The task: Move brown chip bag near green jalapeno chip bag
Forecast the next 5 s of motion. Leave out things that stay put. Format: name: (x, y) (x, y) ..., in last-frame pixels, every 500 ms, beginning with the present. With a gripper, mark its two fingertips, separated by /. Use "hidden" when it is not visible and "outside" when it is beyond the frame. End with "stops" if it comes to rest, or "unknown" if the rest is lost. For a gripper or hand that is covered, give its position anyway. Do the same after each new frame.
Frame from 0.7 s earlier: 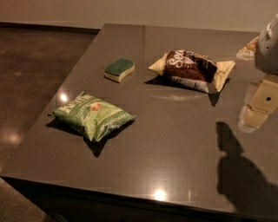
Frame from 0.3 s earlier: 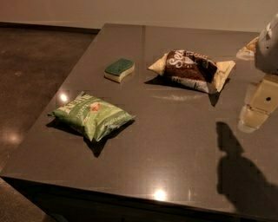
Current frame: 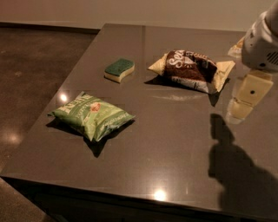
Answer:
brown chip bag: (192, 71) (192, 71) (192, 71) (192, 71) (192, 71) (192, 72) (192, 72) (190, 72) (186, 76) (180, 84) (168, 95)
robot gripper: (233, 121)/(230, 53) (216, 109)/(218, 51) (208, 101)/(212, 51) (203, 94)/(208, 53) (199, 88)/(205, 55) (197, 83)/(202, 60) (196, 78)/(200, 66) (195, 74)/(198, 68) (194, 74)/(196, 68) (191, 77)/(191, 71) (182, 86)/(182, 78)

